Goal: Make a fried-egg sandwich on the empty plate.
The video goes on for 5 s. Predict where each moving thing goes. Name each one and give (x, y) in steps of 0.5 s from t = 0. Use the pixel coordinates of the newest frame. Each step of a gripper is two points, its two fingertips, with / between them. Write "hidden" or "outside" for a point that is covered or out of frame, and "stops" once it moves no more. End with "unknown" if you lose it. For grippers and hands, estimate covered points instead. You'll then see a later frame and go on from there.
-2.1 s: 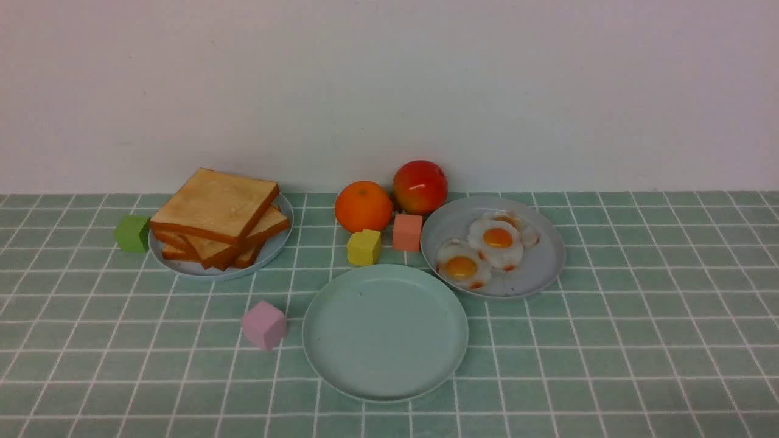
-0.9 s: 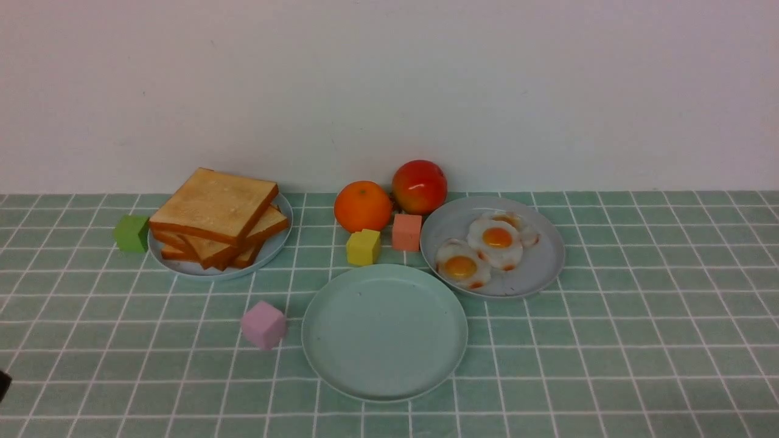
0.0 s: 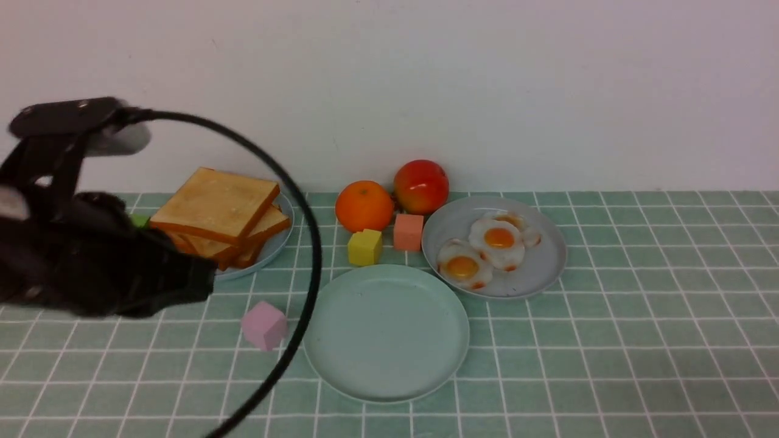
toast slice: (215, 206) (215, 206) (214, 208) (210, 190) (274, 223) (380, 316) (385, 325) (388, 335) stops
robot's left gripper: (199, 288)/(199, 288) (224, 225)/(224, 225) (232, 213)/(263, 224) (242, 217)/(244, 218) (323, 226)/(324, 227) (396, 332)/(397, 334) (394, 326)/(407, 344) (393, 246)/(419, 261) (190, 269)/(190, 269) (137, 318)/(137, 318) (153, 316)/(153, 316)
robot's right gripper: outside outside (770, 358)/(773, 357) (756, 365)/(759, 364) (777, 369)/outside outside outside (711, 313)/(731, 309) (560, 255)/(584, 261) (515, 246)/(540, 257) (505, 249)/(529, 263)

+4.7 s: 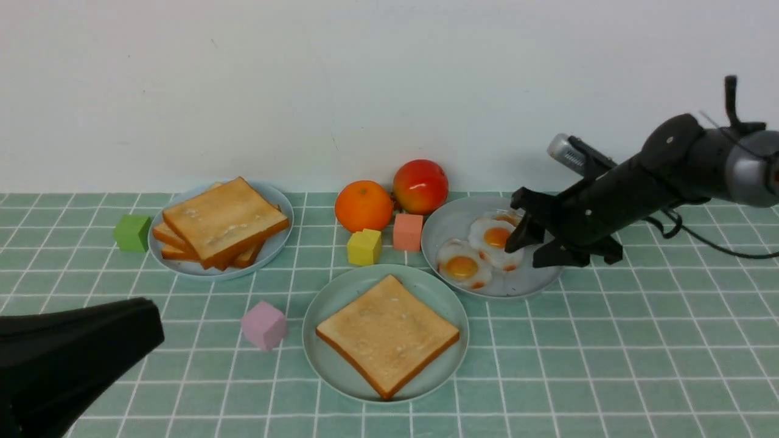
fried egg: (497, 241) (497, 241) (494, 241) (500, 217) (432, 269) (385, 317) (391, 330) stops
robot's left gripper: (152, 319)/(152, 319) (153, 316)/(153, 316) (156, 319)/(156, 319) (157, 322)/(157, 322) (149, 349)/(149, 350) (147, 357)/(148, 358) (148, 371)/(149, 372) (261, 343)/(261, 343) (215, 229)/(216, 229) (207, 229)/(233, 252) (217, 243)/(229, 254)
robot's right gripper: (508, 246)/(533, 260) (503, 243)/(527, 258) (505, 245)/(522, 256) (517, 229)/(522, 231) (467, 263)/(473, 264) (402, 322)/(407, 323) (412, 321)/(439, 322) (580, 250)/(584, 248) (760, 232)/(762, 230) stops

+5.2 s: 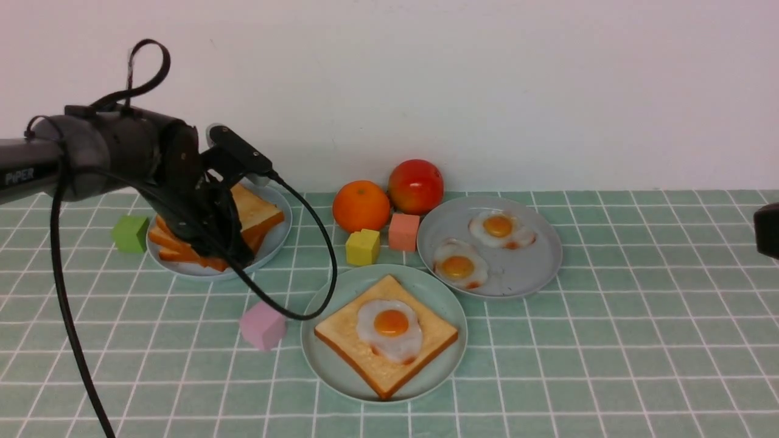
toast slice: (222, 217) (316, 267) (391, 309) (392, 323) (392, 329) stops
robot's left gripper: (216, 239)/(227, 249) (286, 204)/(297, 213) (391, 331)/(401, 343) (390, 349)/(399, 361) (389, 347)/(406, 372) (388, 318)/(418, 349) (405, 256)/(405, 256) (17, 408)/(17, 408) (180, 408)/(180, 408) (218, 425)/(218, 425) (219, 425)/(219, 425)
robot's right gripper: (759, 229)/(762, 227) outside outside outside outside outside outside outside outside outside outside

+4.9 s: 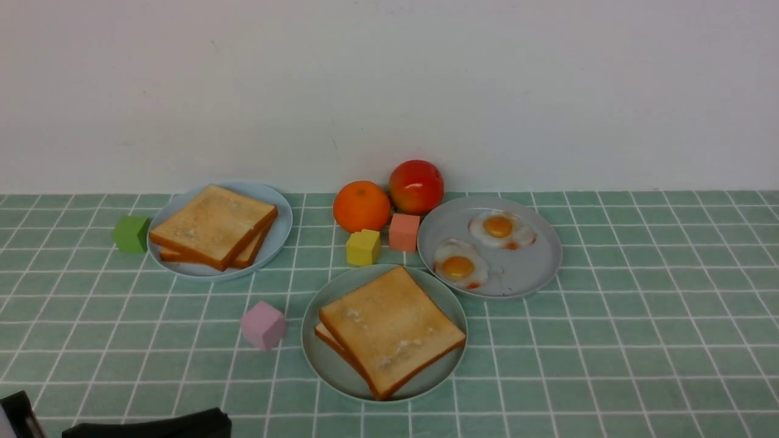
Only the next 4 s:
robot's left gripper: (219, 425)/(219, 425) (218, 425)/(219, 426) (218, 424)/(220, 426) outside (186, 375)/(186, 375) (11, 392)/(11, 392) outside outside outside

